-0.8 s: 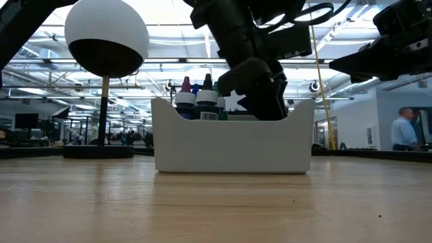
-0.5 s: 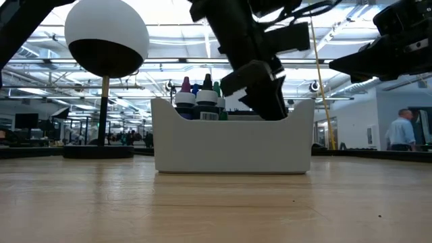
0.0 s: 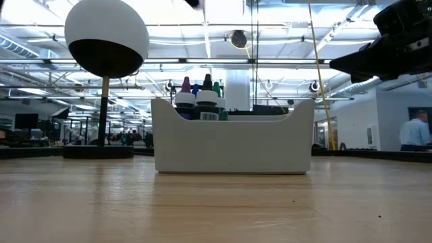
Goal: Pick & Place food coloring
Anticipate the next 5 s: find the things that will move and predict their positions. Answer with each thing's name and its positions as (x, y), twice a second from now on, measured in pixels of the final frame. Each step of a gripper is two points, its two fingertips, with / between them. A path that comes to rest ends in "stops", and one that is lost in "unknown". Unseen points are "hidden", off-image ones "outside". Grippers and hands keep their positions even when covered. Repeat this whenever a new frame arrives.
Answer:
robot's left gripper: (206, 15)/(206, 15) outside (98, 24)/(97, 24) (102, 32)/(102, 32) (94, 43)/(94, 43) (94, 64)/(94, 64) (96, 62)/(92, 60) stops
robot's right gripper: (332, 68)/(332, 68) (331, 55)/(331, 55) (334, 53)/(334, 53) (334, 58)/(334, 58) (335, 67)/(335, 67) (336, 75)/(336, 75) stops

